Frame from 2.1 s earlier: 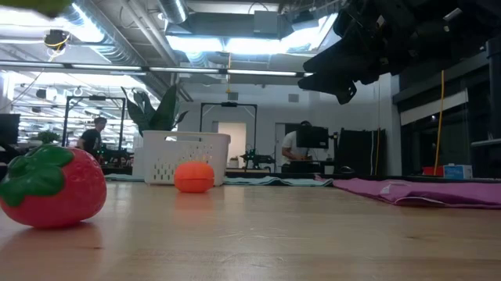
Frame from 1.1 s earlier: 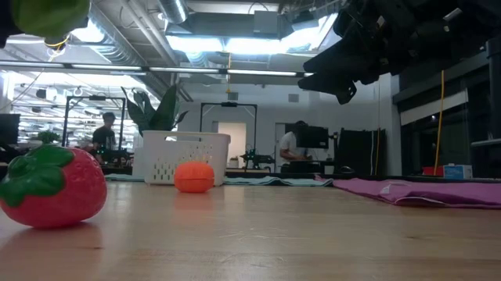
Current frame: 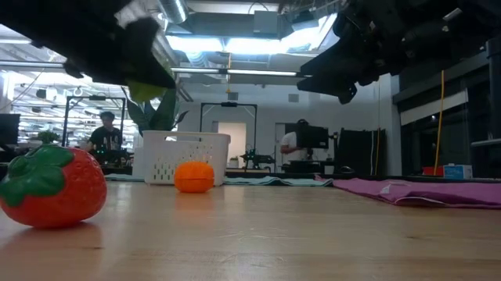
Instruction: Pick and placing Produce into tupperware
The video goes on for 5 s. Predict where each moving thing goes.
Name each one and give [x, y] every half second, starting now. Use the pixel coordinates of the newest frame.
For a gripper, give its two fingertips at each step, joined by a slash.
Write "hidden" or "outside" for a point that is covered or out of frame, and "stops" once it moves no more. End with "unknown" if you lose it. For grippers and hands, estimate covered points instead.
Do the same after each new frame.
green toy pear: [149, 79] [173, 94] [201, 100] [235, 77] [235, 84] [204, 87] [184, 92] [181, 99] [178, 106] [178, 121] [178, 137]
robot's left gripper: [156, 85]/[172, 85] [166, 101]/[182, 105] [200, 110]/[214, 115] [240, 79]/[253, 78] [246, 82]/[258, 81] [216, 94]/[227, 92] [187, 100]/[196, 97] [189, 113]/[196, 111] [182, 115]/[187, 113] [188, 129]/[192, 129] [188, 144]/[192, 146]
robot's right gripper: [301, 71]/[297, 86] [300, 71]/[297, 86] [301, 72]/[298, 87] [301, 76]/[298, 90] [302, 76]/[298, 90] [303, 80]/[299, 93] [302, 80]/[299, 93] [303, 81]/[298, 92] [301, 89]/[298, 98] [302, 93]/[299, 102] [302, 93]/[299, 102]

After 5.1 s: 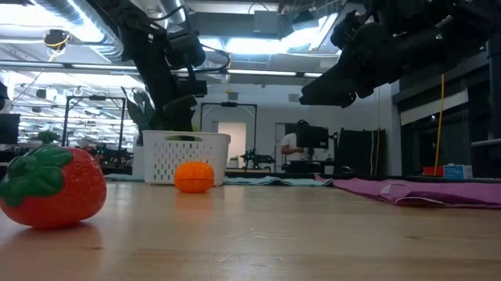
green toy pear: [179, 140] [176, 154] [173, 167] stops
robot's left gripper: [188, 145]/[193, 146] [189, 144]/[193, 146] [195, 140]/[200, 142] [190, 105]/[190, 103] [152, 98]/[138, 90] [84, 104]/[59, 79] outside outside [44, 105]/[106, 79] [57, 105]/[128, 66] [58, 107]/[128, 72]
robot's right gripper: [302, 93]/[299, 102] [302, 93]/[299, 102] [302, 93]/[299, 102] [303, 94]/[300, 103] [303, 94]/[300, 103] [303, 93]/[300, 104] [305, 97]/[303, 107] [314, 93]/[308, 104] [323, 97]/[315, 108] [329, 108]/[320, 117] [330, 109]/[321, 119]

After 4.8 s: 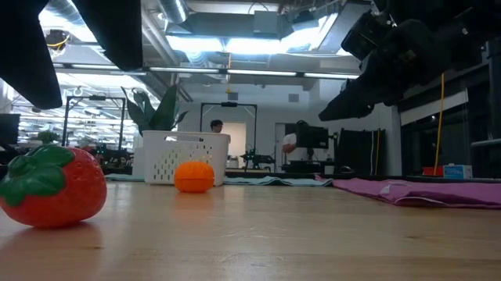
red toy strawberry: [52, 187] [52, 187] [52, 187] [52, 187] [40, 187] [33, 131] [28, 45] hidden [119, 10] [133, 27] [157, 56]
robot's left gripper: [58, 106]/[128, 70] [67, 118]/[135, 95] [47, 149]/[115, 143] [41, 216]/[107, 221] [43, 220]/[97, 226] [27, 192]/[54, 196] [71, 49]/[85, 29] outside [123, 9]/outside [177, 49]/[194, 39] [185, 89]/[202, 91]

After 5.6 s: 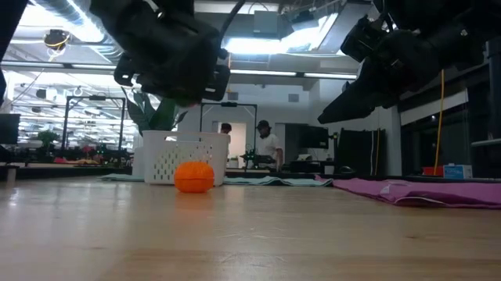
red toy strawberry: [186, 90] [189, 94] [192, 98] [195, 101] [190, 116] [187, 130] [187, 143] [186, 158] stops
robot's left gripper: [181, 96]/[197, 99] [184, 93]/[200, 98] [192, 108]/[205, 111] [193, 111]/[204, 114] [187, 123]/[199, 125] [186, 139]/[198, 141] [187, 138]/[201, 141] [185, 137]/[203, 141] [185, 74]/[203, 77] [144, 93]/[153, 82] [141, 160]/[156, 161]

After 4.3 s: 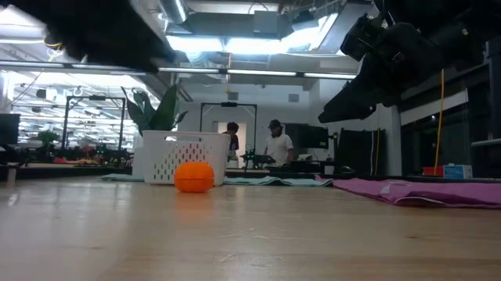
toy orange: [194, 177] [194, 177] [194, 177] [194, 177] [194, 177] [194, 177] [194, 177] [191, 177] [187, 153] [183, 114] [179, 74]
robot's left gripper: [160, 69]/[174, 57] [139, 128]/[151, 124] [147, 188]/[165, 194] [153, 186]/[174, 190] [166, 186]/[189, 187] [192, 186]/[217, 185] [202, 187]/[223, 187] [202, 188]/[220, 189] [211, 146]/[227, 141] [203, 83]/[215, 69] [190, 75]/[207, 67]

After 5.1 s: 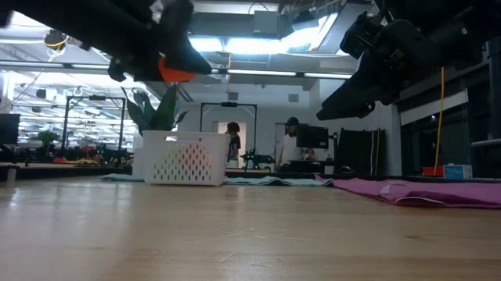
toy orange: [178, 66] [205, 95] [199, 107] [192, 110] [190, 114] [193, 131] [193, 138] [195, 156] [196, 162] stops
robot's left gripper: [191, 77]/[209, 71] [212, 104]/[228, 102] [209, 112]/[221, 111] [194, 132]/[204, 130] [195, 121]/[204, 120] [199, 140]/[208, 142] [197, 140]/[208, 142] [195, 136]/[206, 139] [208, 100]/[217, 101] [171, 55]/[166, 48] [137, 44]/[123, 32]
robot's right gripper: [324, 107]/[318, 117] [324, 107]/[318, 117] [324, 107]/[318, 117] [324, 108]/[318, 118] [324, 108]/[318, 118] [325, 109]/[318, 118] [325, 110]/[319, 119] [325, 110]/[319, 119] [323, 111]/[317, 118] [320, 104]/[314, 114] [317, 70]/[308, 89]

